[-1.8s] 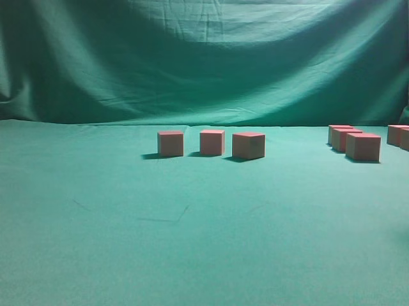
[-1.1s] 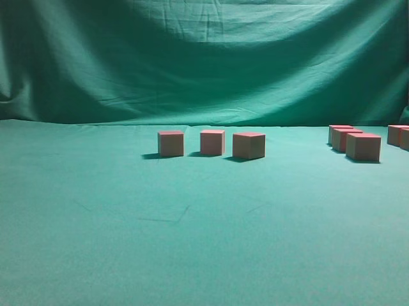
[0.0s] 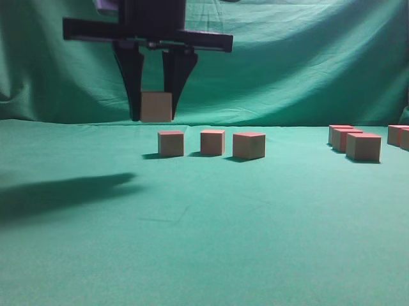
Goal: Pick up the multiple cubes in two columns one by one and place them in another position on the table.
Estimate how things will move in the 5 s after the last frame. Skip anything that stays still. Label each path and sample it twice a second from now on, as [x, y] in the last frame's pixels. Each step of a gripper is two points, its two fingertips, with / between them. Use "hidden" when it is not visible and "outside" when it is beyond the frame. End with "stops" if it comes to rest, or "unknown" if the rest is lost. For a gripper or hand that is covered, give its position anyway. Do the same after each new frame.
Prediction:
pink cube: [157, 106] [150, 121] [146, 134] [149, 141] [149, 148] stops
black two-finger gripper: [135, 120]/[172, 119] [132, 134]/[166, 134] [131, 146]/[163, 146] [133, 153]/[164, 153] [133, 159]/[164, 159] [129, 159]/[169, 159] [125, 143]/[177, 141] [142, 54]/[194, 49] outside outside [381, 85]/[407, 83]

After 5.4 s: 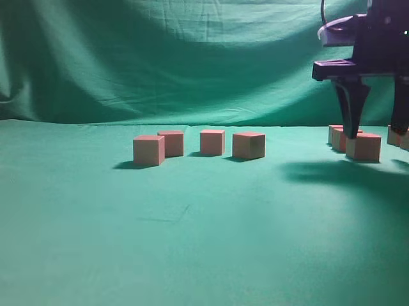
pink cube: [363, 147] [363, 146] [374, 137] [288, 89] [212, 93] [175, 120] [161, 148] [158, 158] stops
black two-finger gripper: [351, 138]/[400, 135] [342, 158]/[389, 156] [358, 150]/[389, 146] [268, 105]/[301, 101] [192, 107]/[223, 104] [156, 134]/[187, 131] [143, 162]/[175, 156] [141, 172]/[172, 165] stops

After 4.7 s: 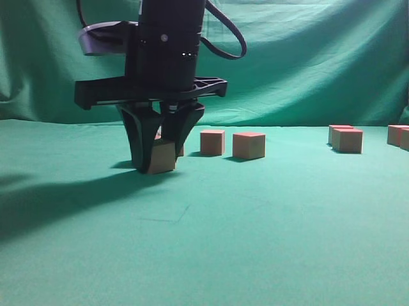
black two-finger gripper: [142, 173]/[172, 164] [144, 172]/[175, 163] [139, 149]/[189, 139] [147, 96]/[209, 86] outside outside outside outside [408, 137]/[408, 135] outside outside

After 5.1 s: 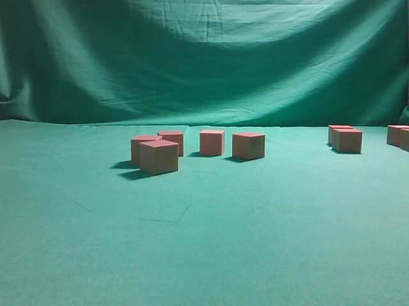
pink cube: hidden hidden [240, 80] [209, 117] [198, 147] [198, 156] [196, 160] stops
black two-finger gripper: outside outside [225, 99]/[257, 94] [195, 135]/[222, 128] [188, 166]/[211, 156] [189, 175]/[211, 164] [188, 179]/[210, 168] [188, 179]/[210, 168] [189, 179]/[210, 168] [173, 186]/[223, 160] [186, 71]/[235, 61]

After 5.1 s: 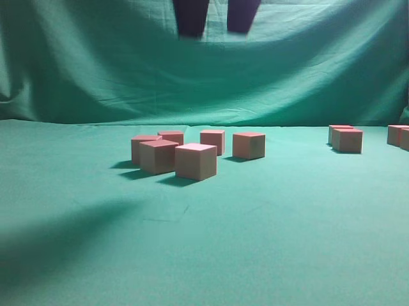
black two-finger gripper: [190, 36]/[238, 32] outside outside outside [319, 133]/[371, 131] [322, 144]/[364, 142] [329, 143]/[355, 140] outside outside outside outside

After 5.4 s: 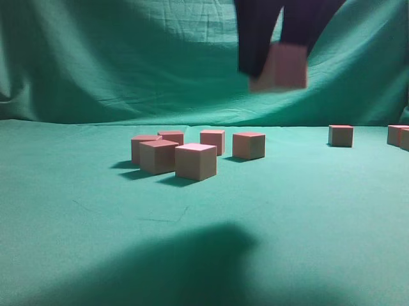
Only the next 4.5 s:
pink cube: [279, 68] [254, 122] [238, 161] [241, 168] [242, 168] [243, 169] stops
black two-finger gripper: [252, 76]/[299, 67] [229, 129]/[272, 121] [215, 167]/[253, 159] [220, 174]/[256, 166] [220, 175]/[257, 166] outside outside outside [403, 118]/[408, 117] [394, 136]/[408, 135]

